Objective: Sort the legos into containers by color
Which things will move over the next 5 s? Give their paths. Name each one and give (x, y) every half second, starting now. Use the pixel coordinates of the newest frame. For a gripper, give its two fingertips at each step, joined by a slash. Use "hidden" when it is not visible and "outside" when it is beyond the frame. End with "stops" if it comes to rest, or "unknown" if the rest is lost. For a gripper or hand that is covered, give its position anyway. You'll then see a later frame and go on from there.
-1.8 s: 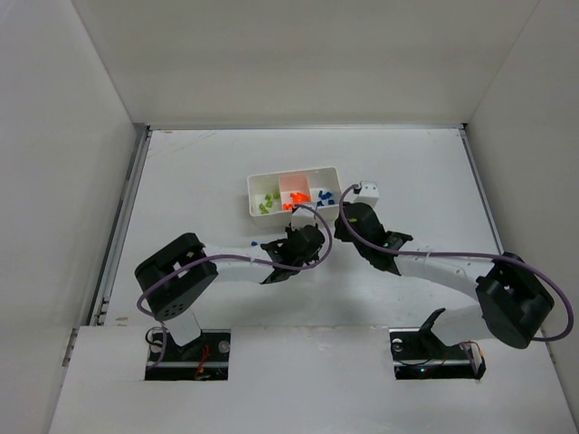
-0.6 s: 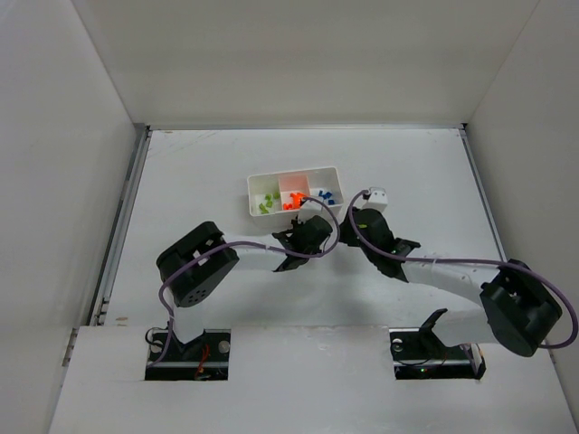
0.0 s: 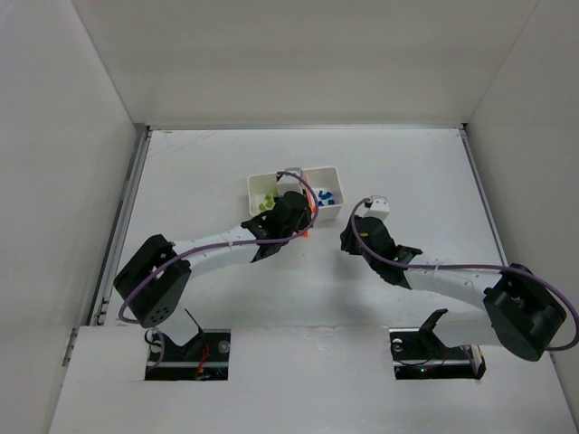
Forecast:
small blue lego: hidden (265, 253) (265, 253) hidden hidden hidden hidden (324, 197) stops
robot's left gripper: (305, 210)/(310, 210) (293, 194)/(303, 193) (253, 206)/(261, 204) (227, 239)/(234, 235) (227, 248)/(234, 245) (253, 245)/(260, 243) (283, 235)/(291, 234) (295, 235)/(302, 235) (302, 233)/(309, 234) (303, 231)/(309, 231) (307, 218)/(312, 218)
robot's right gripper: (341, 235)/(350, 235) (331, 246)/(339, 246) (285, 255)/(295, 252) (264, 255)/(273, 251) (266, 250)/(267, 249) (306, 199)/(308, 199) (319, 193)/(328, 192) (323, 196)/(333, 195) (333, 204)/(343, 204) (334, 205)/(345, 205) (342, 202)/(351, 203)

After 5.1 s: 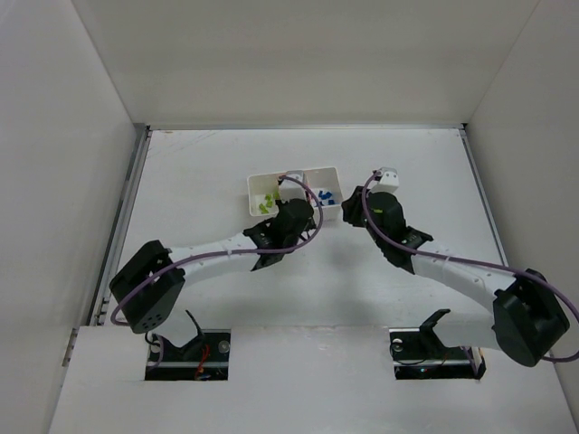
small blue lego: hidden (249, 256) (249, 256) hidden hidden hidden hidden (317, 198) stops
robot's left gripper: (305, 207)/(310, 207) (287, 193)/(296, 192) (236, 207)/(245, 204) (217, 232)/(225, 227) (219, 242)/(227, 237) (259, 243)/(267, 241) (289, 234)/(297, 233) (297, 230)/(304, 229) (295, 230)/(303, 229) (291, 231)/(300, 229) (292, 227)/(298, 226)
robot's right gripper: (343, 203)/(353, 204) (330, 225)/(338, 224) (260, 265)/(271, 259) (246, 258)/(254, 253) (252, 256)/(254, 255) (306, 193)/(308, 193) (319, 187)/(329, 186) (320, 192)/(330, 192) (328, 196)/(337, 195) stops

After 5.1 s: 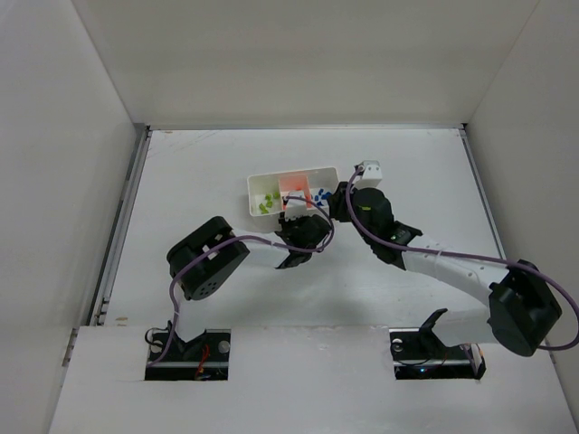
robot's left gripper: (292, 227)/(299, 226) (294, 230)/(301, 229) (295, 234)/(299, 233) (297, 230)/(300, 229) (293, 189)/(297, 189) (279, 193)/(289, 191) (283, 193)/(293, 191) (289, 188)/(300, 184) (284, 193)/(297, 189) (283, 195)/(296, 190) (283, 199)/(295, 193)
robot's right gripper: (328, 197)/(338, 197) (330, 195)/(340, 195) (334, 196)/(343, 195) (336, 202)/(346, 201) (338, 202)/(348, 202) (321, 218)/(330, 216) (310, 225)/(319, 223) (310, 210)/(319, 209) (315, 207)/(325, 206) (305, 201)/(316, 200) (298, 194)/(310, 193)

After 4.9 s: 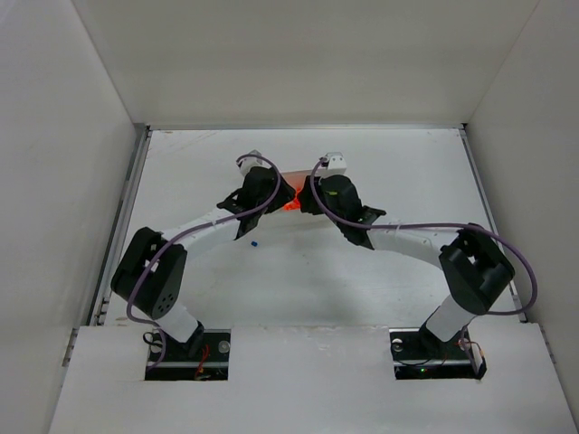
robot's left gripper: (281, 197)/(293, 191) (282, 195)/(293, 187) (283, 190)/(294, 183) (284, 187)/(294, 179) (280, 189)/(290, 181) (276, 189)/(286, 181) (235, 205)/(246, 197) (201, 230)/(210, 220) (203, 234)/(212, 224) (218, 236)/(229, 227) (236, 233)/(251, 224)
robot's right gripper: (299, 195)/(311, 193) (297, 190)/(309, 189) (300, 187)/(312, 186) (295, 187)/(307, 185) (293, 190)/(305, 188) (296, 186)/(307, 184) (273, 241)/(279, 237) (254, 250)/(262, 245) (255, 241)/(257, 240) (281, 217)/(282, 216) (320, 187)/(323, 186)

